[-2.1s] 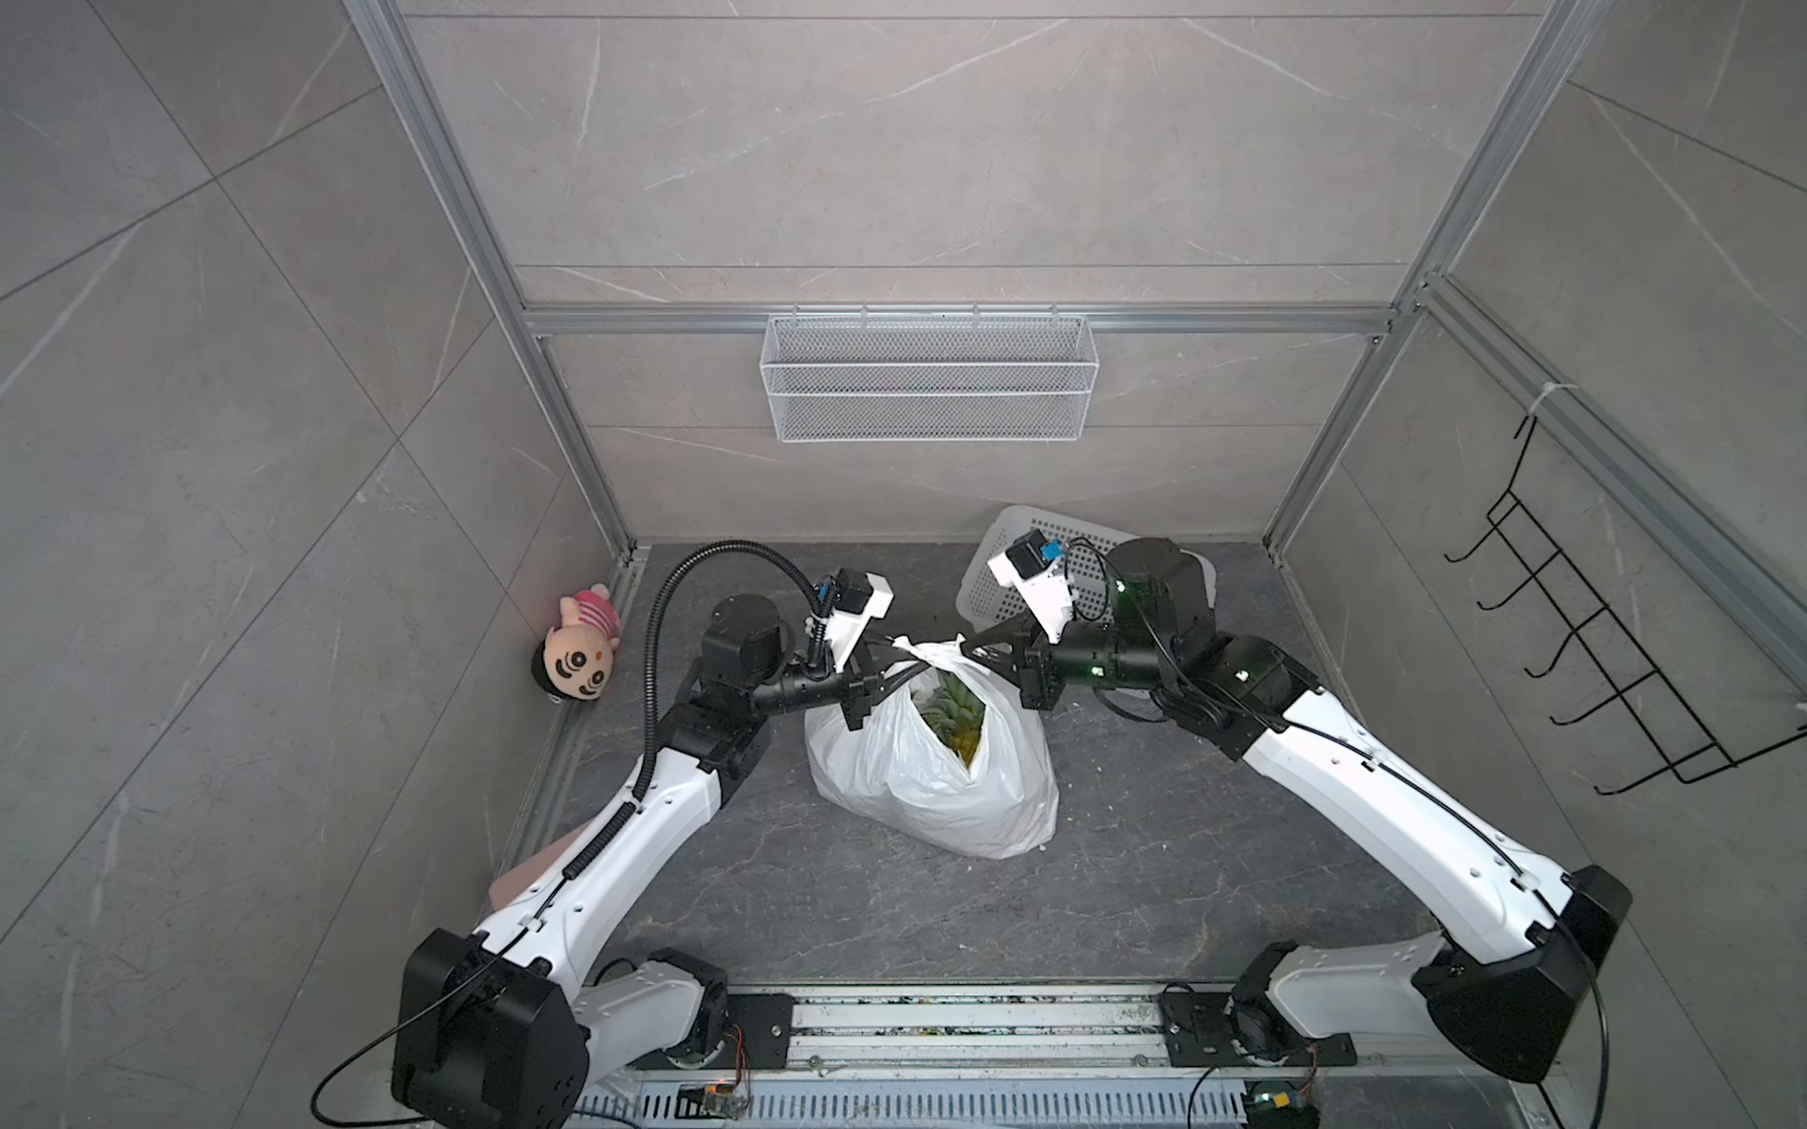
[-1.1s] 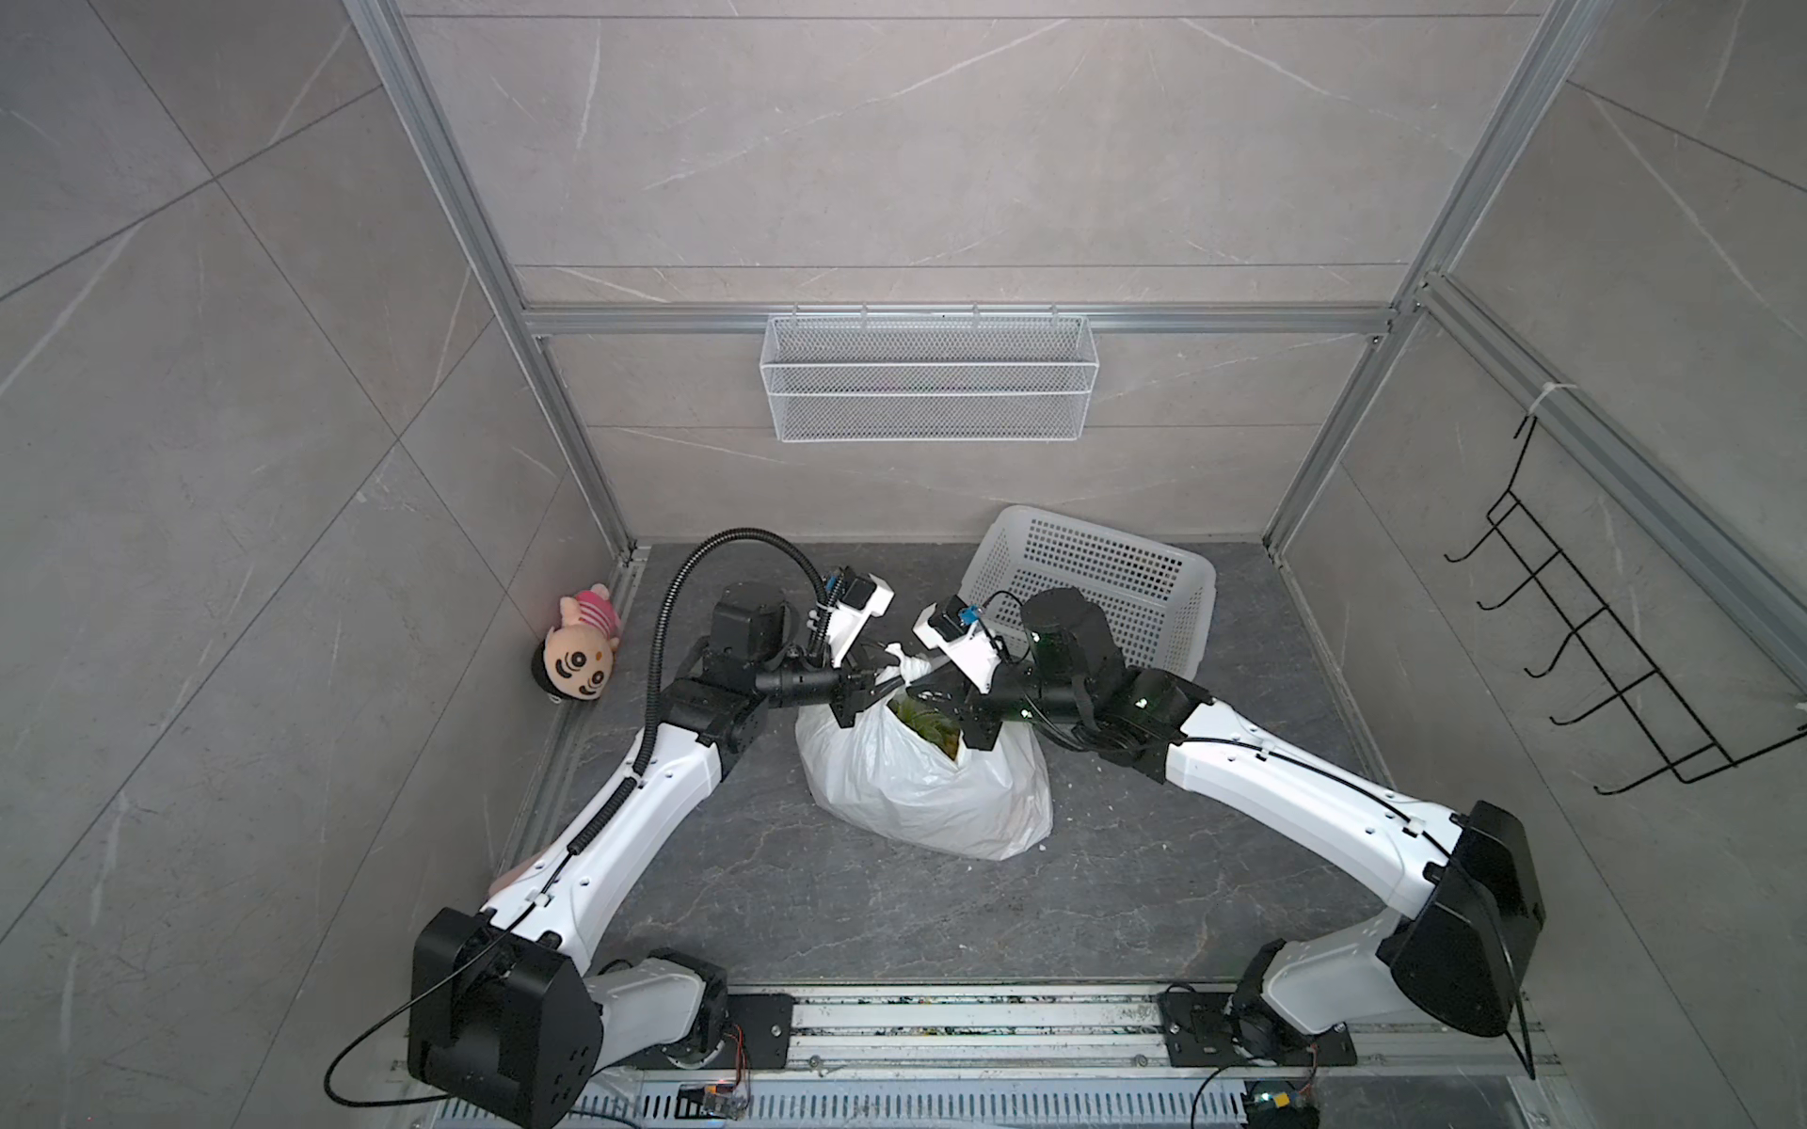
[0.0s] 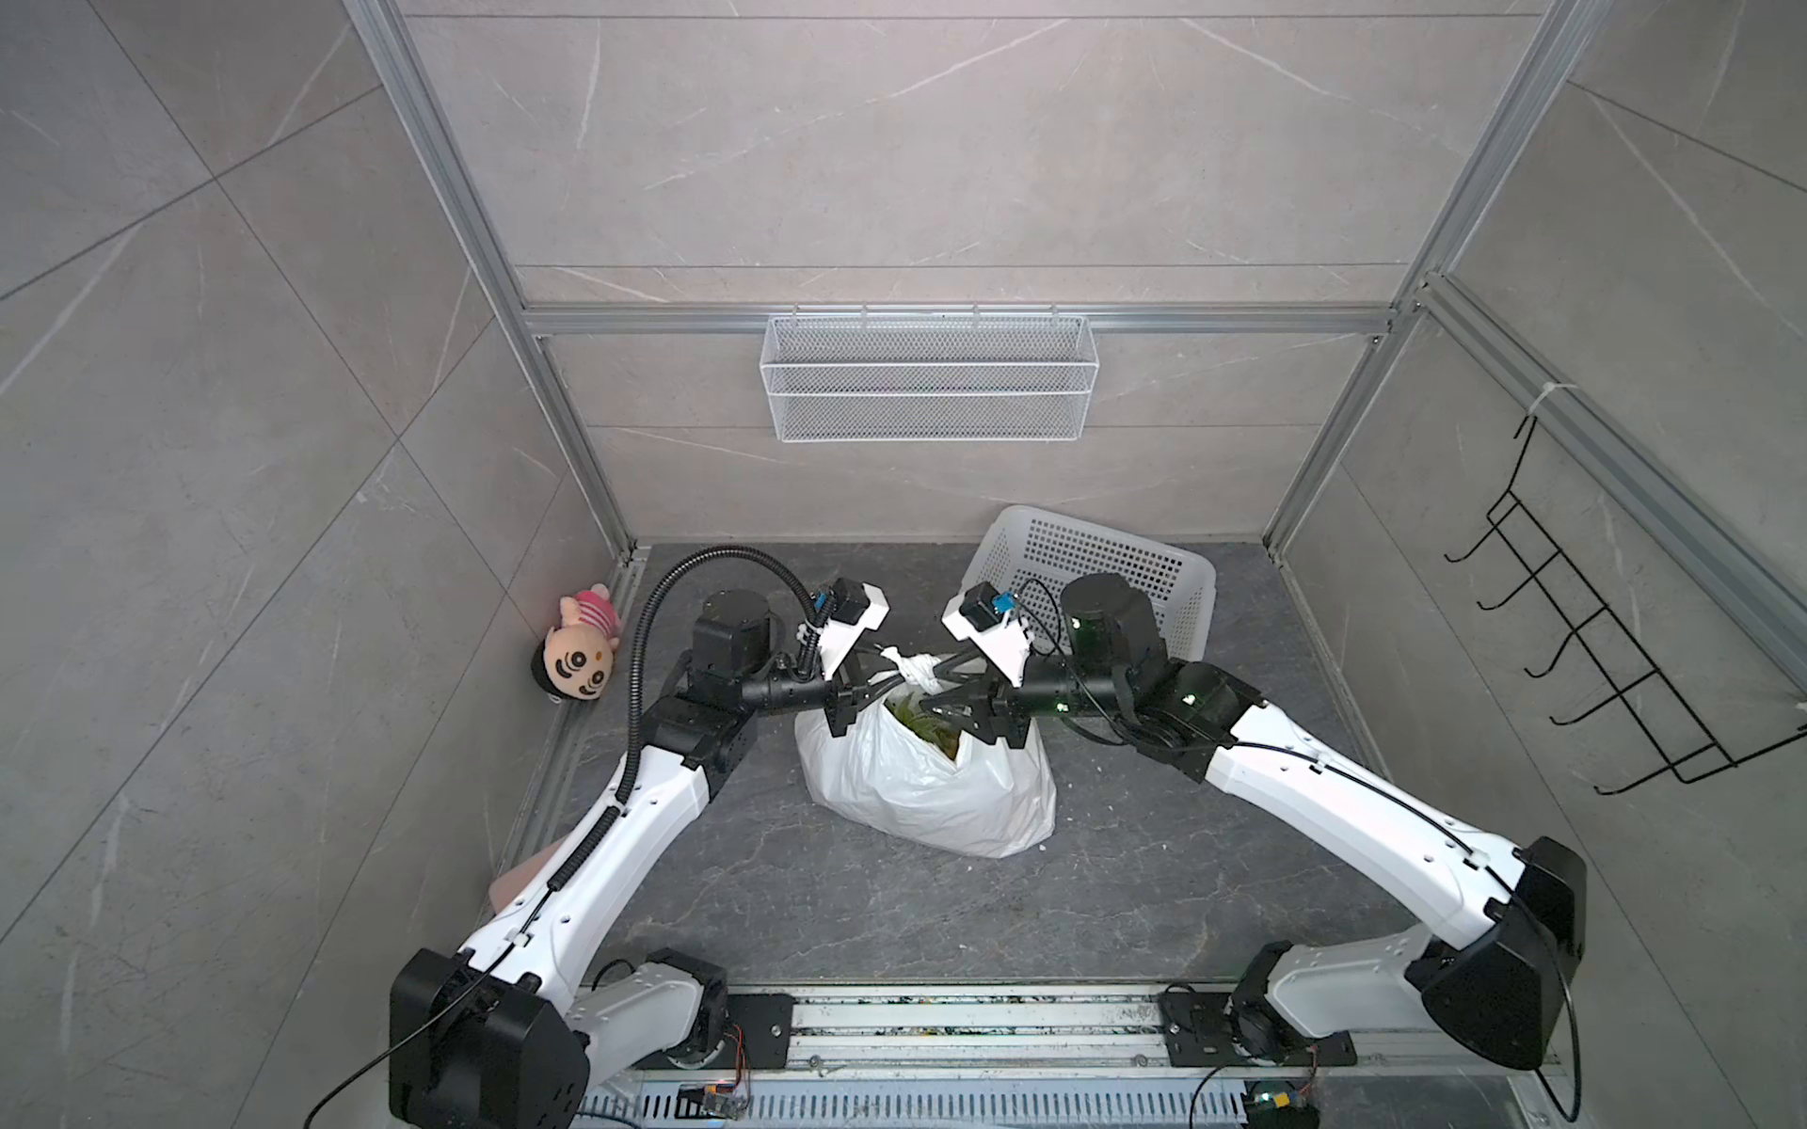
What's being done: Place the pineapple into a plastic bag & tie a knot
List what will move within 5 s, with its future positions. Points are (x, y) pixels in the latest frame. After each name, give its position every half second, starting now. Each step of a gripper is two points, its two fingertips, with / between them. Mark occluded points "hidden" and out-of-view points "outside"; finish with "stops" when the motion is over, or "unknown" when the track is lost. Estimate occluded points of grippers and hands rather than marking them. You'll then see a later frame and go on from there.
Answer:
robot's left gripper: (919, 667)/(920, 669) (920, 672)/(921, 673) (920, 671)/(921, 672) (921, 672)/(921, 674) (922, 675)/(923, 677) (921, 673)/(921, 675) (918, 673)/(919, 675) (917, 670)/(917, 671) (890, 670)/(899, 691) (866, 643)/(894, 685) (841, 600)/(883, 620)
robot's right gripper: (922, 705)/(935, 673) (935, 645)/(950, 605) (928, 681)/(935, 641) (915, 700)/(917, 656) (908, 701)/(910, 660) (908, 694)/(908, 670) (908, 694)/(908, 671) (914, 684)/(914, 682) (929, 661)/(929, 659) (923, 656)/(923, 655) (926, 640)/(926, 638)

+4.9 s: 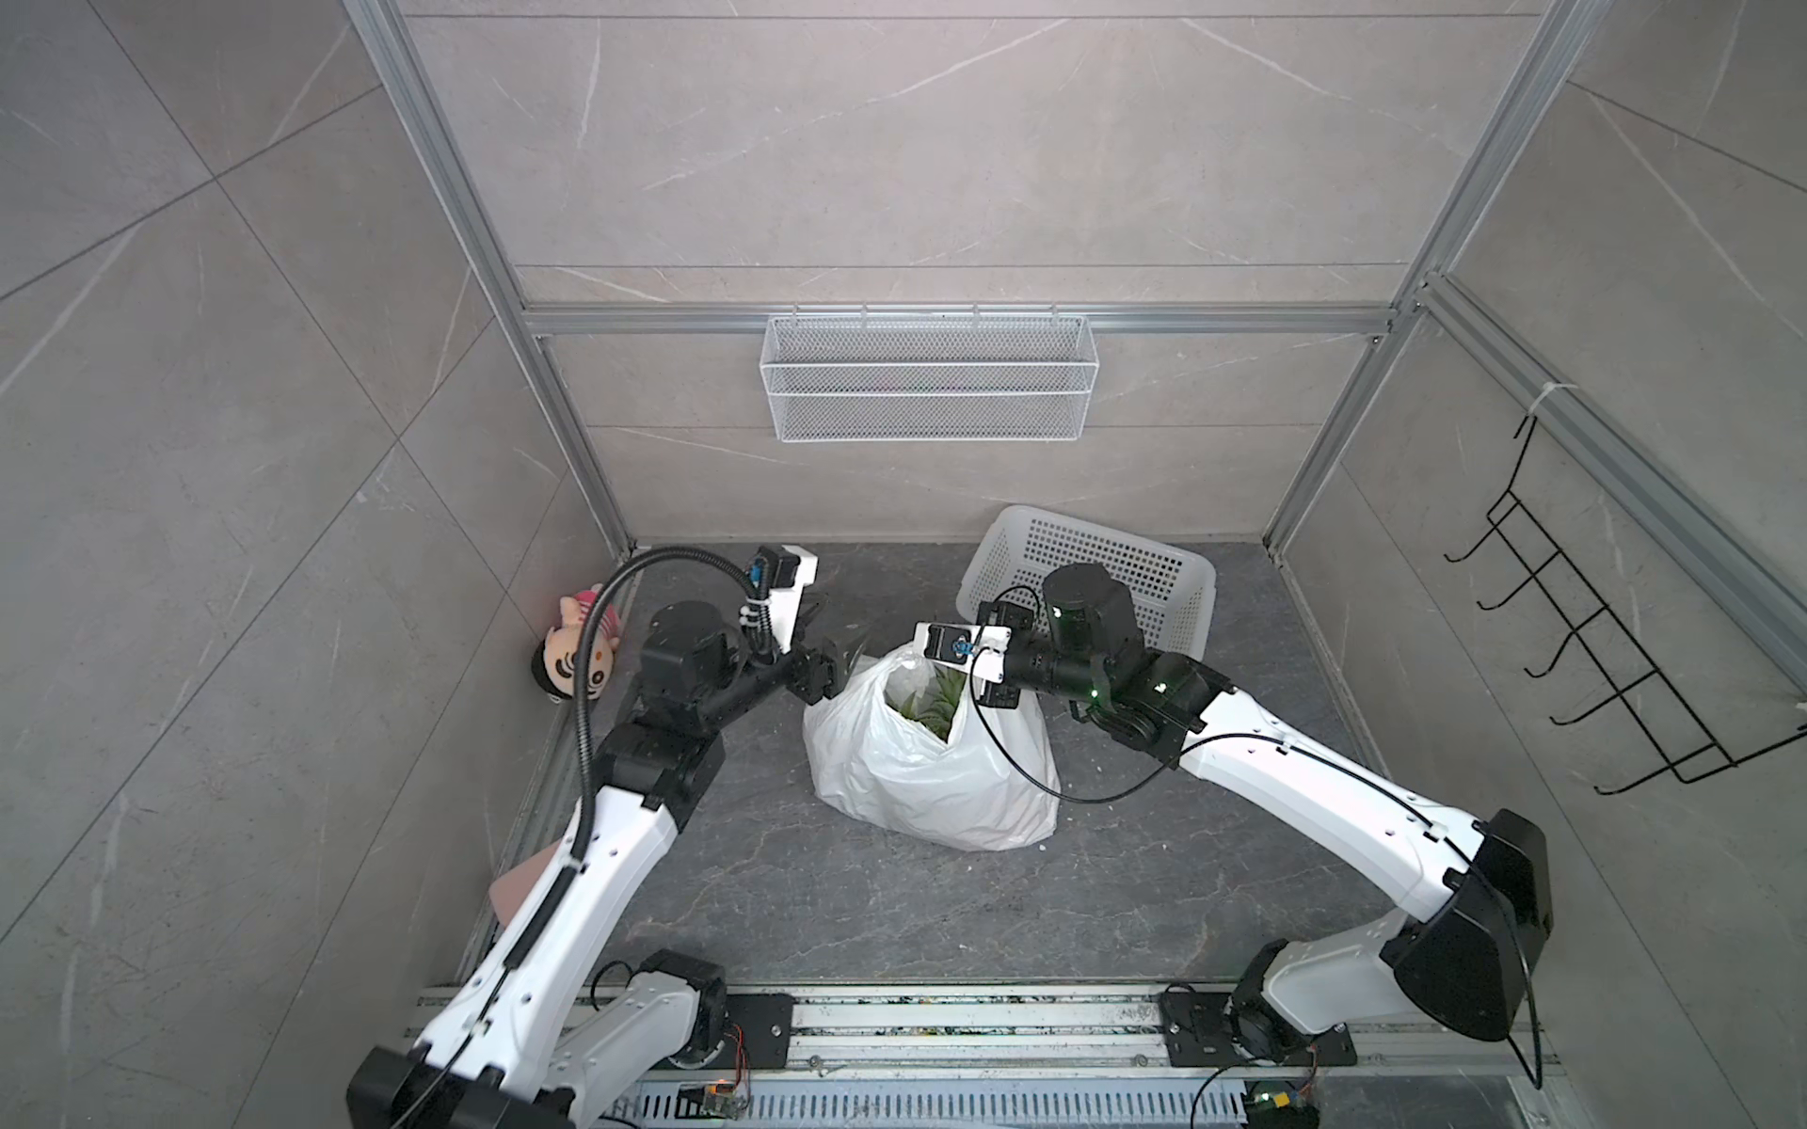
robot's left gripper: (829, 600)/(872, 625) (903, 610)/(926, 641) (916, 622)/(928, 655) (916, 623)/(928, 649) (923, 627)/(926, 633) (920, 633)/(921, 633) (914, 648)/(914, 649) stops

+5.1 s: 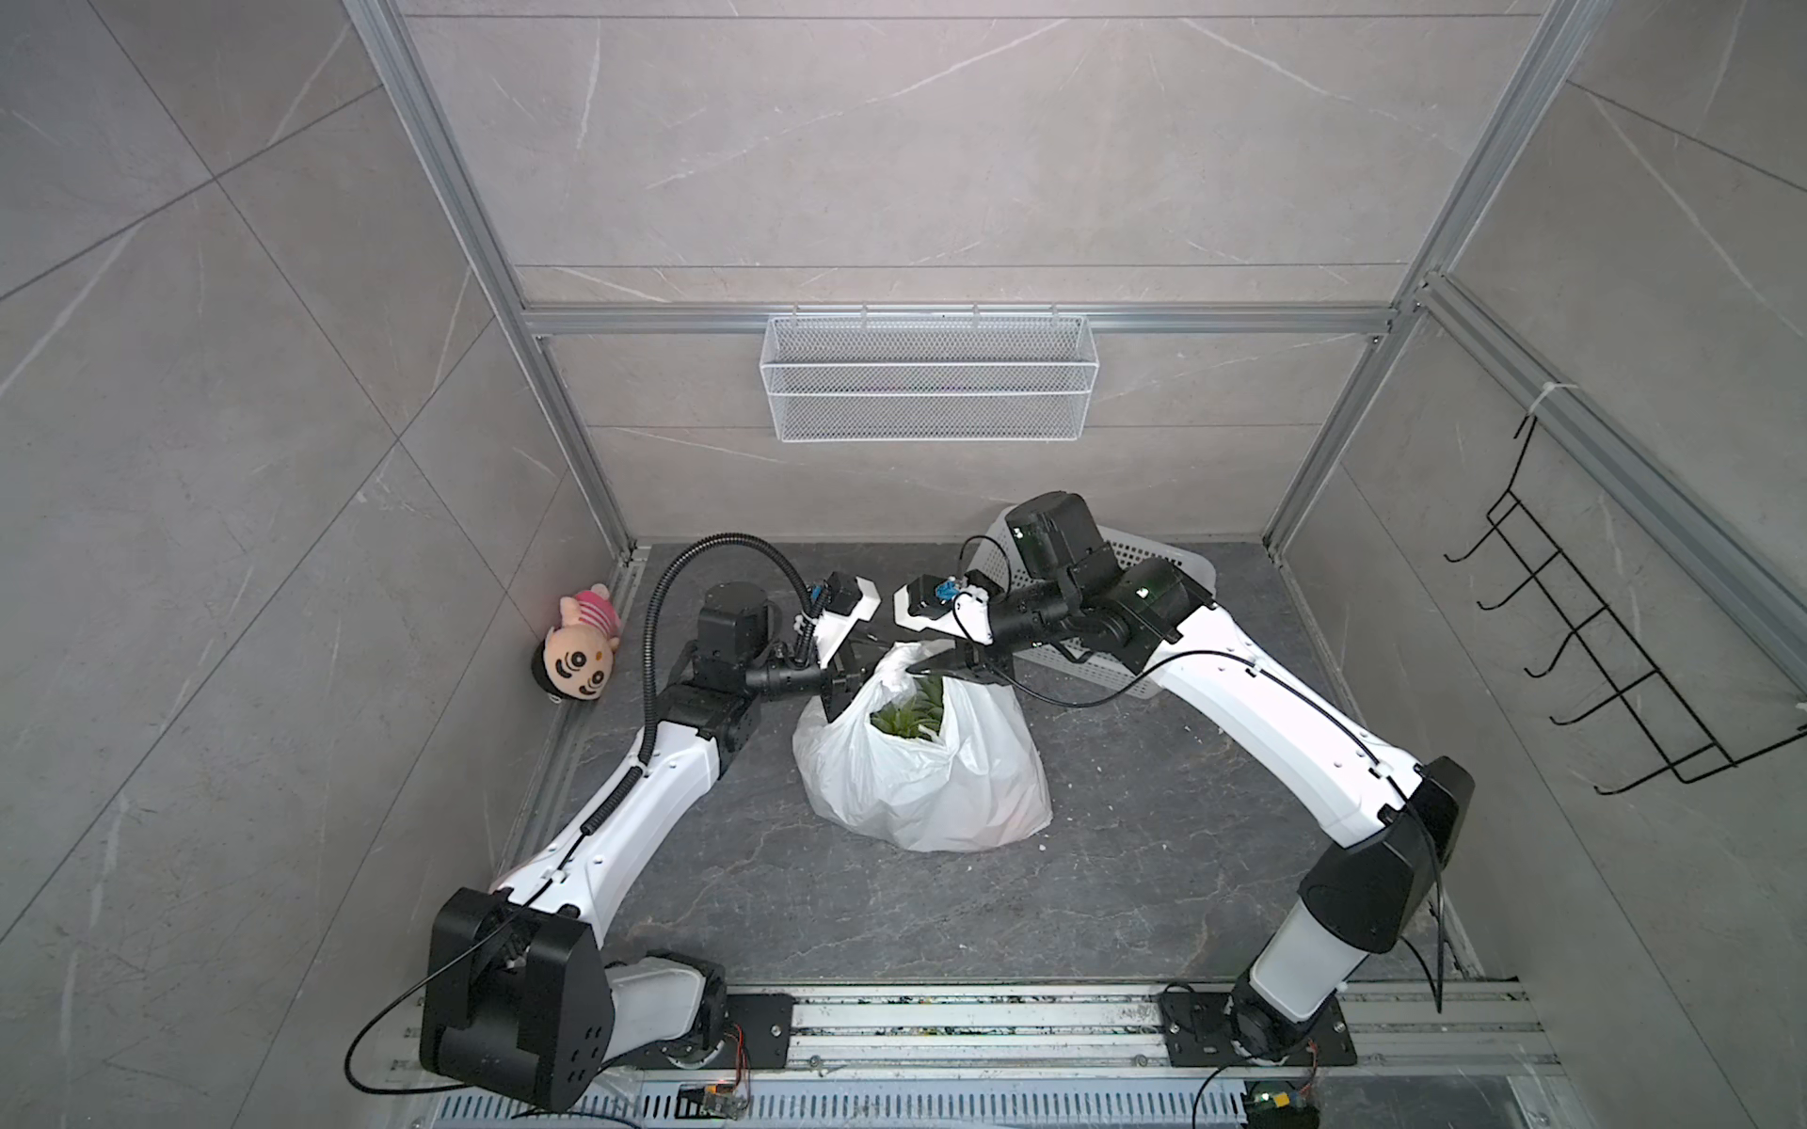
robot's left gripper: (911, 657)/(911, 658) (913, 669)/(913, 671) (900, 665)/(905, 676) (904, 655)/(911, 672) (910, 649)/(910, 651) (885, 659)/(886, 660) (870, 651)/(871, 652) (876, 656)/(877, 658) stops
robot's right gripper: (910, 671)/(908, 631) (896, 664)/(893, 636) (895, 660)/(895, 659) (888, 637)/(888, 636) (887, 632)/(888, 631) (900, 647)/(911, 608) (899, 669)/(931, 644) (880, 677)/(895, 666) (869, 682)/(879, 672) (902, 678)/(903, 677) (897, 708)/(909, 693)

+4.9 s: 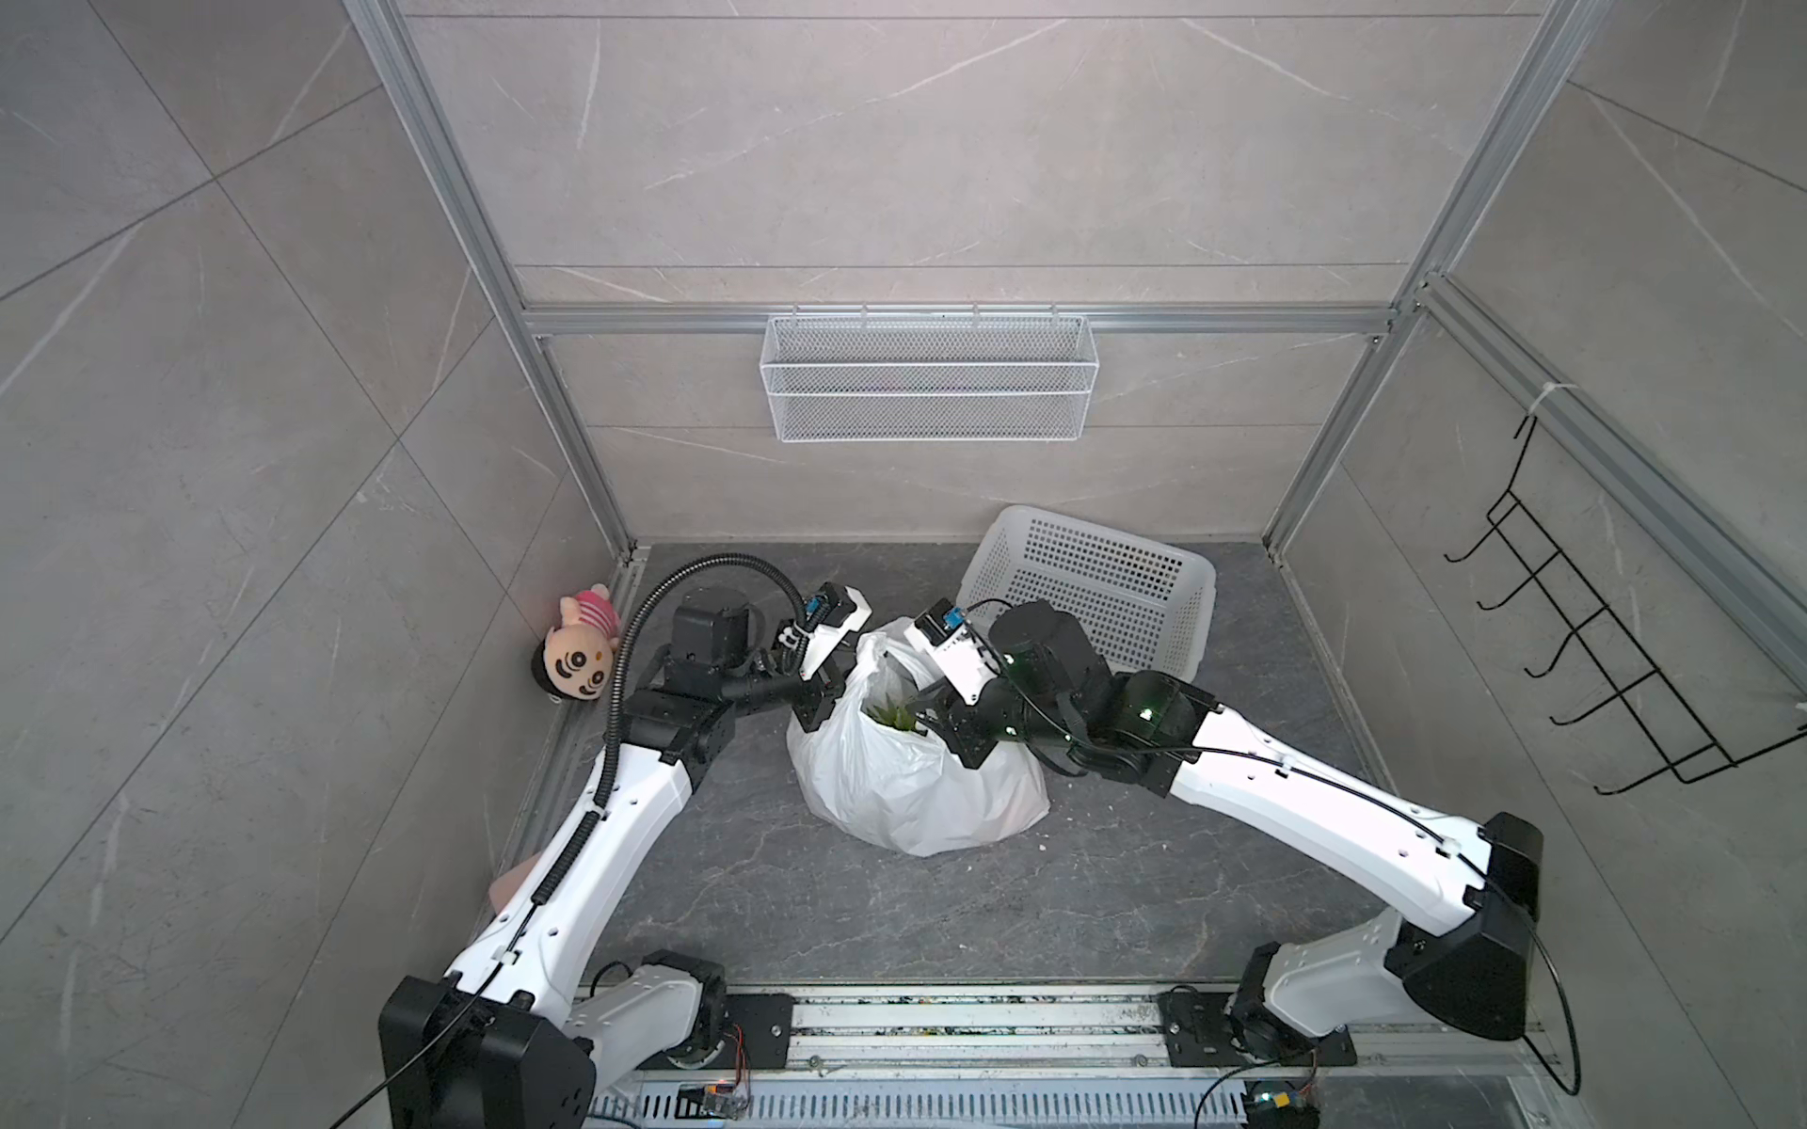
robot's left gripper: (876, 659)/(877, 661) (886, 673)/(887, 675) (889, 676)/(889, 677) (880, 670)/(881, 672) (852, 667)/(853, 669) (822, 683)/(823, 685) (757, 690)/(759, 691) (811, 689)/(812, 689) (815, 689)/(816, 690) (806, 684)/(808, 685) (804, 702)/(805, 702)
robot's right gripper: (909, 709)/(920, 697) (876, 693)/(888, 676) (875, 673)/(878, 670) (924, 685)/(925, 684) (963, 684)/(963, 683) (991, 684)/(992, 683) (1106, 697)/(1107, 697) (926, 697)/(961, 688) (899, 684)/(938, 683) (927, 680)/(928, 680) (1011, 688)/(1012, 689)

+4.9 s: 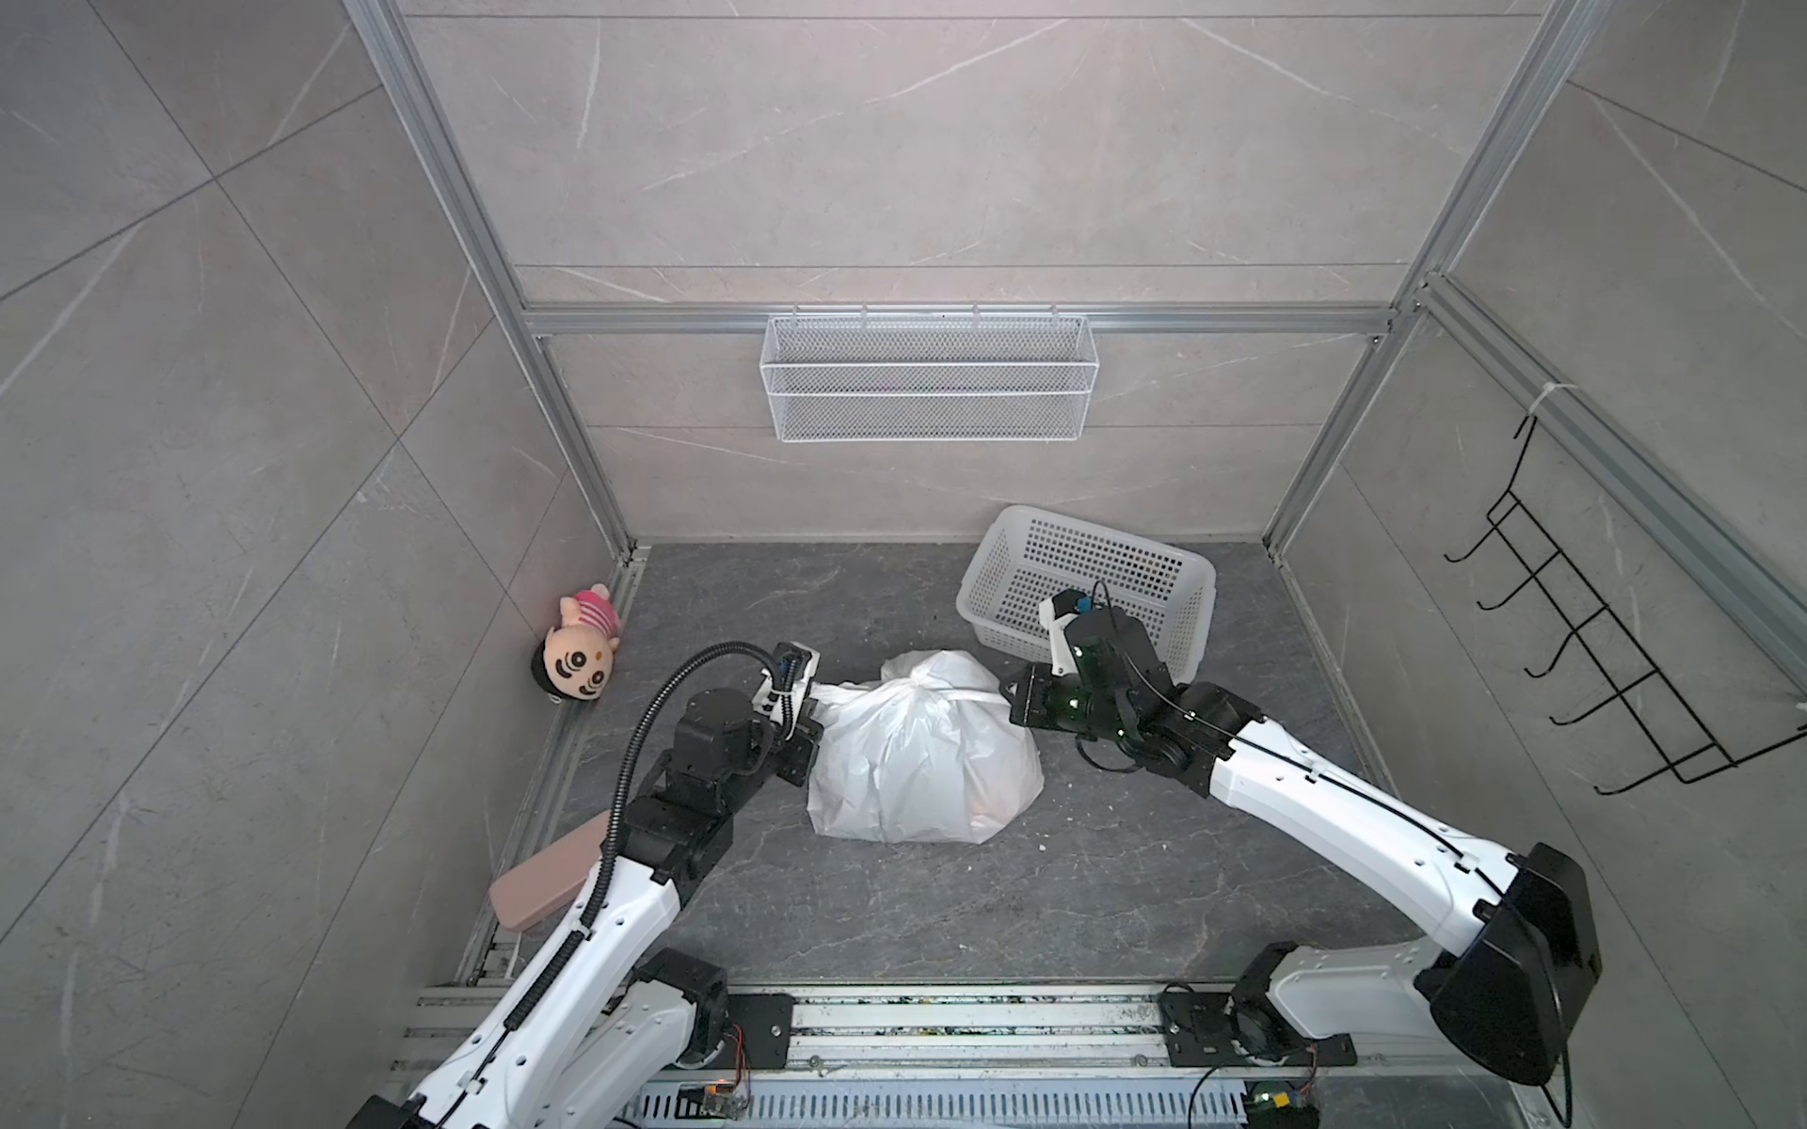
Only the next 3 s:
robot's left gripper: (804, 697)/(806, 698) (750, 684)/(789, 691) (625, 671)/(712, 648) (622, 770)/(694, 738) (640, 740)/(710, 715) (663, 731)/(730, 714) (664, 726)/(731, 710)
robot's right gripper: (1008, 685)/(1009, 686) (1030, 658)/(1065, 662) (1117, 611)/(1198, 618) (1184, 709)/(1261, 725) (1146, 692)/(1218, 698) stops

